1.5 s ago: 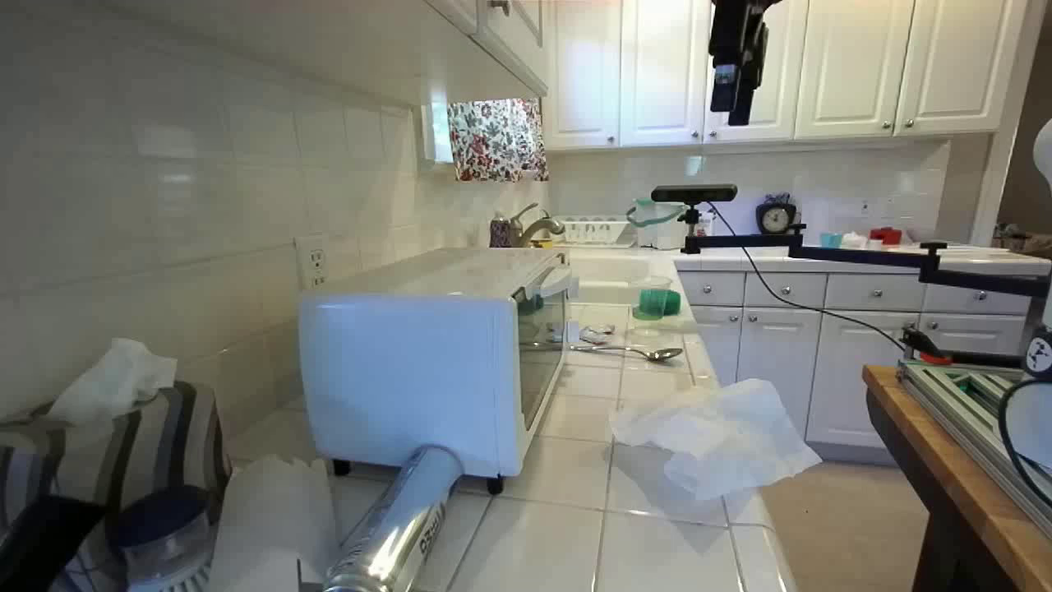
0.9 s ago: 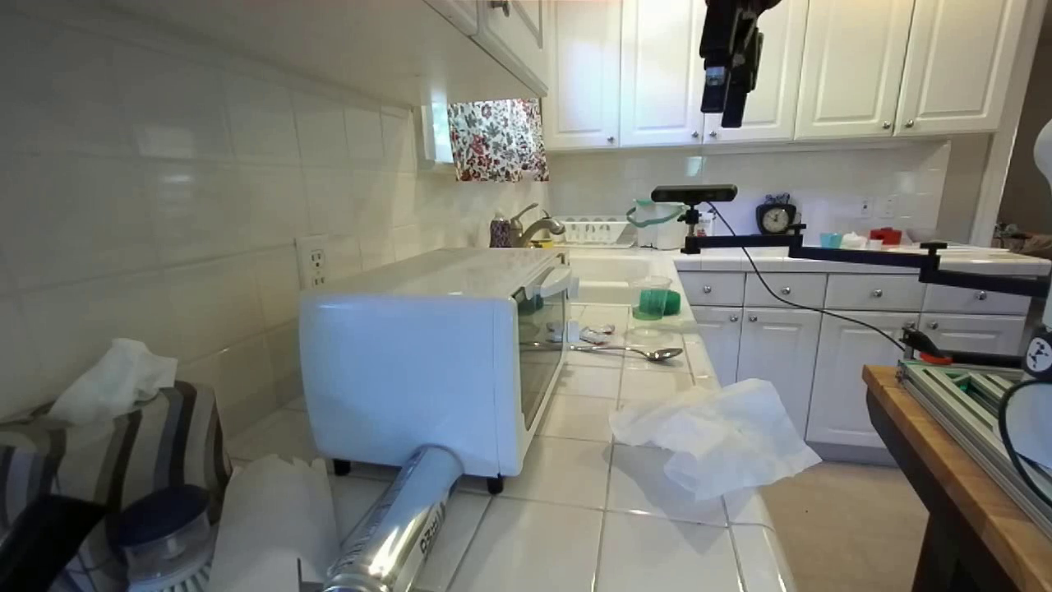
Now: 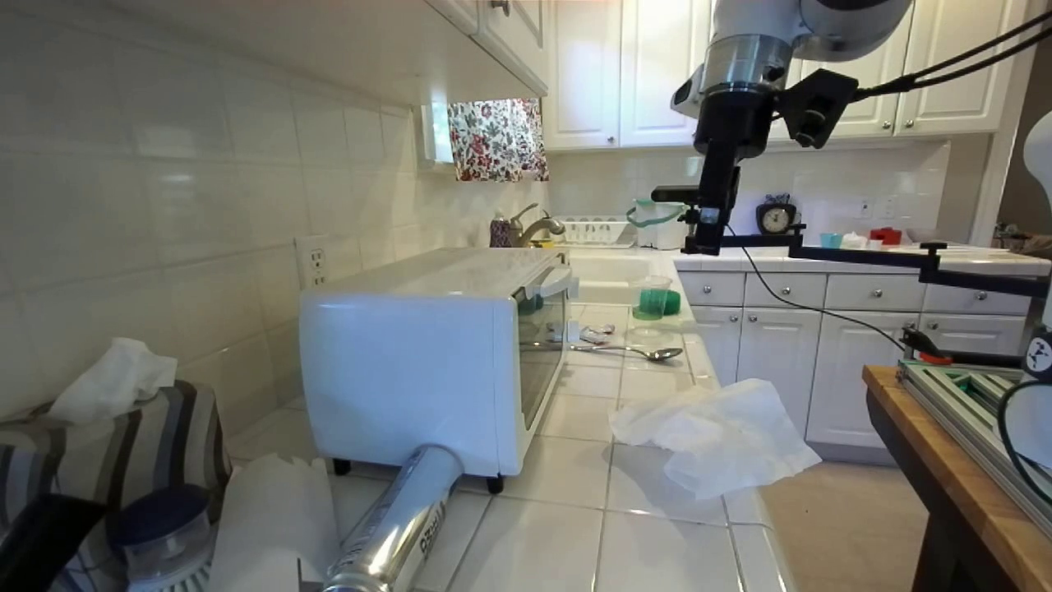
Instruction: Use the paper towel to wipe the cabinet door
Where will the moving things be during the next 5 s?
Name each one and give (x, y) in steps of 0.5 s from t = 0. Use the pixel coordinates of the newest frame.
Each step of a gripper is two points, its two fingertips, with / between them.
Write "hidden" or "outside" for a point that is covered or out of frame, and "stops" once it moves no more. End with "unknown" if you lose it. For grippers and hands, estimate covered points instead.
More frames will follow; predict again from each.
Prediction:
white paper towel: (723, 428) (723, 428) (723, 428) (723, 428) (723, 428) (723, 428) (724, 430) (726, 434) (724, 434) (705, 376) (699, 267)
gripper: (707, 253)/(704, 247) (706, 252)/(704, 246) (719, 302)/(732, 309) (691, 323)/(711, 347) (681, 346)/(696, 367) (688, 375)/(707, 398) (688, 395)/(710, 421) (694, 419)/(703, 432) (694, 426)/(694, 426) (679, 352)/(679, 352) (688, 236)/(689, 236)

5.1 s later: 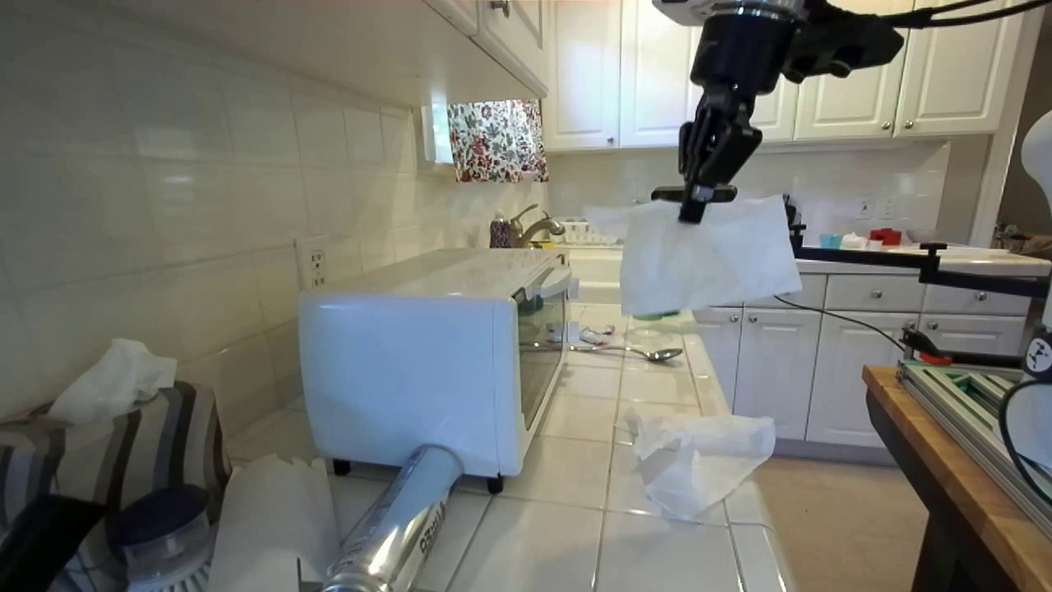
white paper towel: (699, 252) (684, 160) (669, 69) (665, 52) (648, 5) (613, 6) (587, 6) (573, 7) (564, 4) (554, 0) (546, 0)
gripper: (686, 218)/(686, 218) (679, 91)/(679, 91) (671, 42)/(671, 42) (665, 25)/(665, 26) outside outside outside outside outside outside outside

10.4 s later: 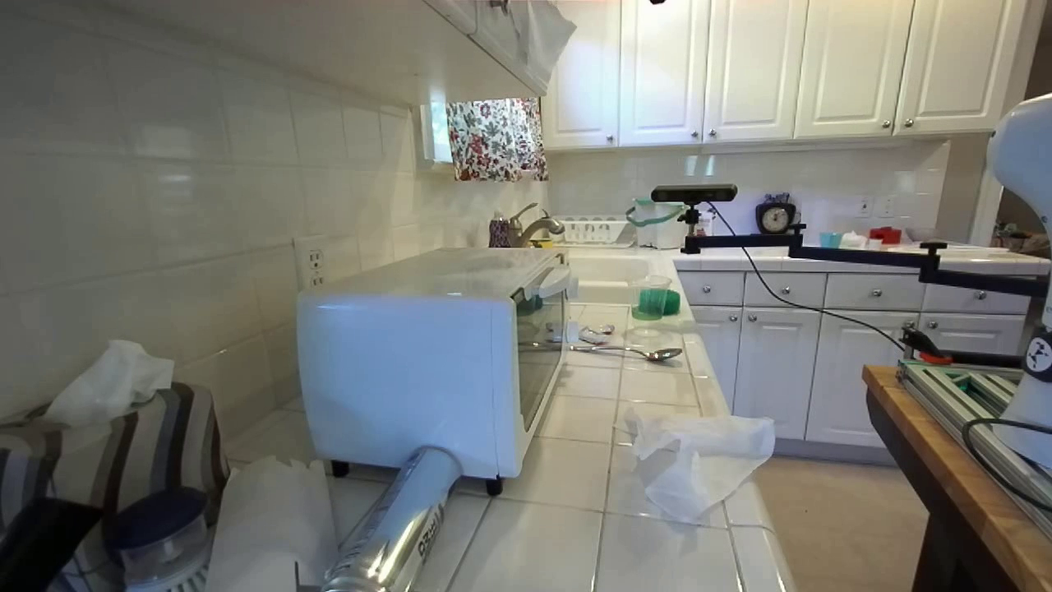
white paper towel: (534, 23) (534, 6) (536, 8) (553, 44) (588, 90) (599, 135) (586, 176) (600, 251) (614, 321) (618, 357) (621, 383)
gripper: outside outside outside (540, 20)/(540, 20) (593, 70)/(593, 70) (604, 117)/(604, 117) (579, 135)/(580, 135) (567, 128)/(568, 126) (564, 121)/(571, 115) (570, 119)/(577, 107) (607, 124)/(615, 102)

